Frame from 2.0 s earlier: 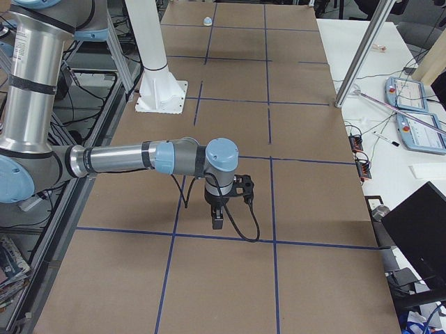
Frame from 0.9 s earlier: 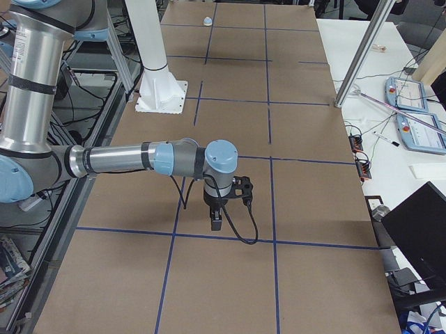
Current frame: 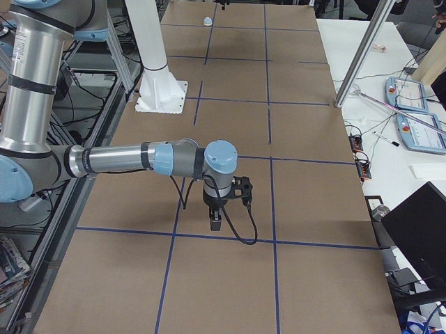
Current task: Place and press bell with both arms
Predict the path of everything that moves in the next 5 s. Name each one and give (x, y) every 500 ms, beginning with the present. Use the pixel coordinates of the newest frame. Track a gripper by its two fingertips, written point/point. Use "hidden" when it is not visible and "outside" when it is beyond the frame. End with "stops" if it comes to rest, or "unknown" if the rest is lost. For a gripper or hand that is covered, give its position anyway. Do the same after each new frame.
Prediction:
small blue and white bell: (208, 22) (208, 22) (208, 22) (208, 22) (208, 22) (209, 22) (218, 21) (228, 21) (237, 24) (248, 38) (256, 59)
robot's left gripper: (223, 9)/(219, 14) (216, 18)/(211, 22) (211, 23)/(206, 28) (207, 25)/(202, 30) (205, 23)/(200, 28) (204, 22)/(200, 28) (205, 24)/(202, 28) (217, 22)/(214, 26) (235, 25)/(233, 29) (250, 35)/(248, 40) (249, 58)/(249, 64)

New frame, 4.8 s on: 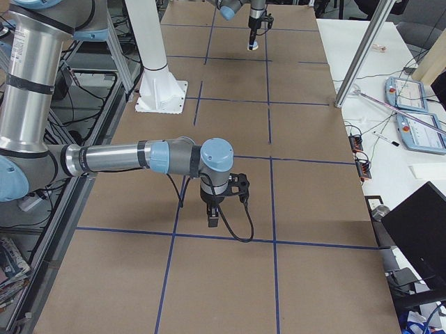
small blue and white bell: (253, 46) (260, 72) (263, 87) (264, 93) (264, 99) stops
robot's left gripper: (248, 47)/(247, 52) (253, 72)/(254, 78) (259, 91)/(261, 98) (258, 98)/(260, 105) (259, 91)/(263, 100) (255, 67)/(257, 76) (253, 36)/(250, 44) (249, 10)/(245, 17) outside/(238, 0) outside/(235, 0) outside/(234, 2)
robot's right gripper: (210, 200)/(212, 223) (211, 200)/(212, 223) (211, 200)/(212, 223) (211, 200)/(212, 223) (215, 197)/(218, 220) (219, 188)/(223, 211) (229, 176)/(232, 198) (242, 149)/(246, 168) (249, 110)/(251, 125) (254, 87)/(254, 99) (267, 85)/(266, 89)

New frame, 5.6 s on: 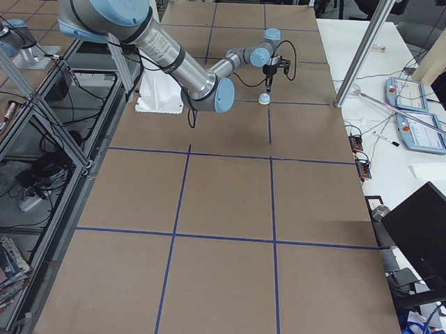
robot's right gripper: (268, 92)/(268, 92) (266, 94)/(266, 94) (264, 96)/(264, 96) (267, 90)/(267, 90) (273, 87)/(272, 91) (273, 104)/(273, 117) (258, 135)/(263, 150) (237, 182)/(244, 203) (223, 205)/(227, 229) stops

